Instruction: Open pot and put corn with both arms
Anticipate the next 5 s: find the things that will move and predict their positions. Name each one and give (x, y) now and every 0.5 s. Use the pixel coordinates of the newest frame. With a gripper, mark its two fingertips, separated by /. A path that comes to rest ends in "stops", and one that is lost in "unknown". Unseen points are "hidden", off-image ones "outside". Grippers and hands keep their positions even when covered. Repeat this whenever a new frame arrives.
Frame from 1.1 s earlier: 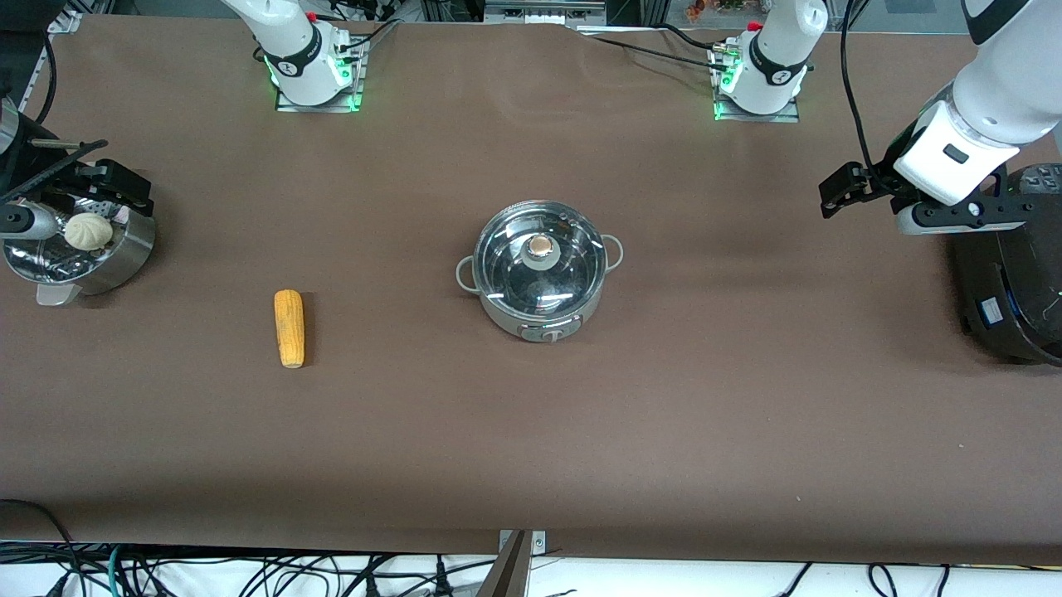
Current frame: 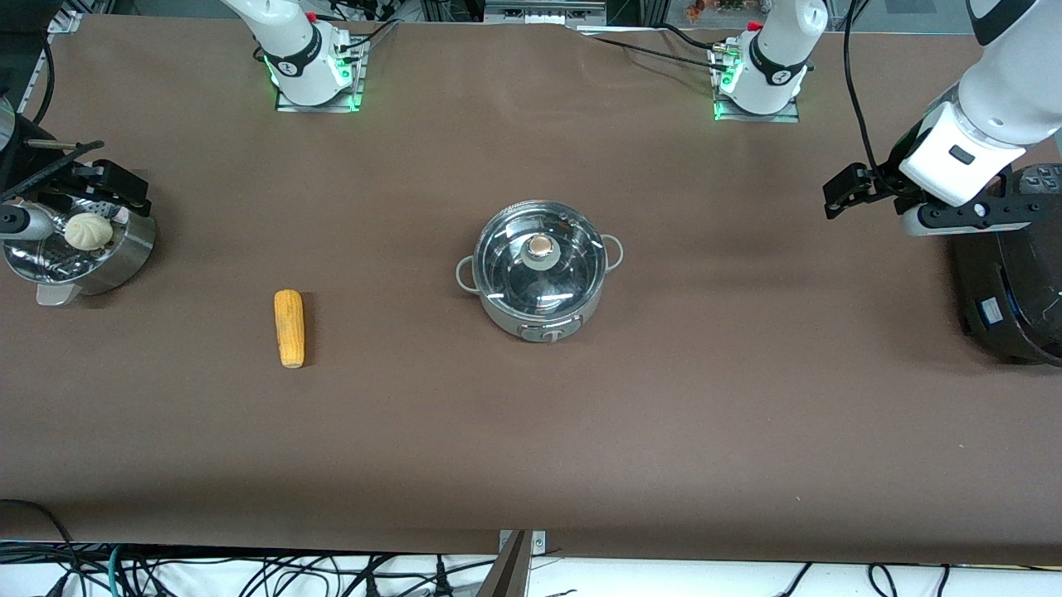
yellow corn cob: (289, 328) (289, 328) (289, 328) (289, 328) (289, 328) (289, 328) (289, 328) (289, 328) (296, 322) (371, 268) (446, 253)
glass pot lid with knob: (539, 259) (539, 259) (539, 259) (539, 259) (539, 259) (539, 259) (539, 259) (540, 259) (579, 261) (738, 270) (777, 289)
robot's left gripper: (830, 212)/(894, 208) (829, 212)/(893, 208) (828, 213)/(893, 209) (822, 212)/(886, 210) (662, 213)/(722, 222) (535, 248)/(589, 246) (512, 250)/(562, 250) (526, 248)/(553, 248) (563, 237)/(592, 234) (762, 237)/(795, 233) (760, 306)/(785, 306)
robot's right gripper: (72, 207)/(145, 210) (72, 207)/(144, 211) (71, 207)/(143, 211) (77, 217)/(148, 221) (189, 314)/(244, 313) (245, 344)/(291, 342) (259, 352)/(303, 350) (276, 351)/(298, 350) (281, 349)/(298, 348) (325, 300)/(341, 299) (481, 257)/(497, 258)

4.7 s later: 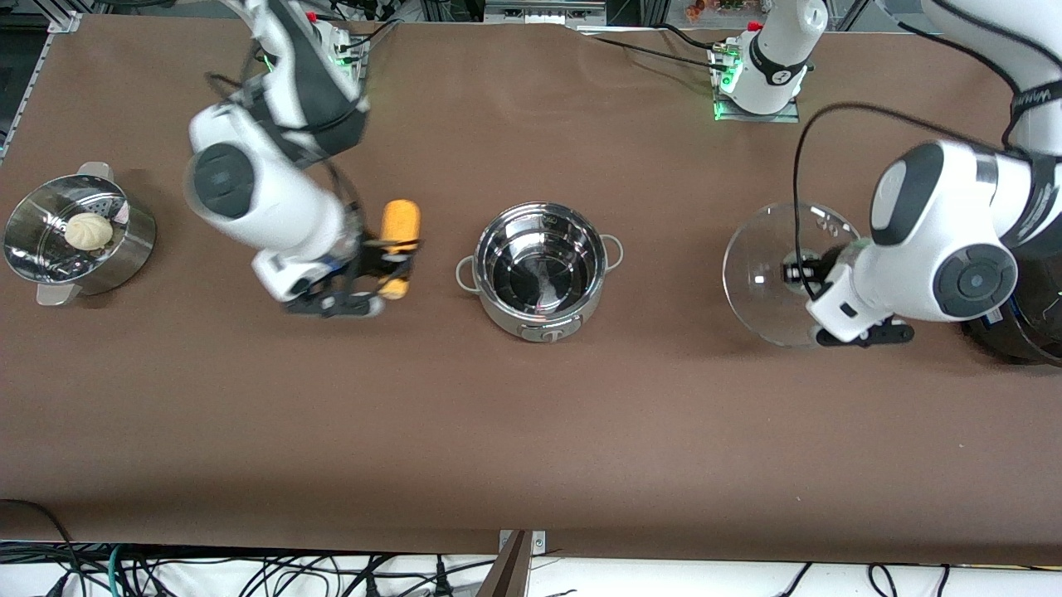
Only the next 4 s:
yellow corn cob: (397, 249) (473, 255) (528, 263) (520, 270) stops
glass pot lid with knob: (793, 274) (768, 297) (750, 315) stops
robot's left gripper: (789, 269)/(819, 267) (746, 302)/(779, 303) (775, 280)/(830, 281) (830, 222)/(898, 222) stops
robot's right gripper: (386, 277)/(402, 277) (504, 261)/(520, 262) (516, 280)/(530, 281) (506, 285)/(537, 287) (446, 297)/(498, 299) (207, 307)/(270, 309) (52, 224)/(122, 233) (33, 208)/(101, 205) (37, 211)/(105, 208)

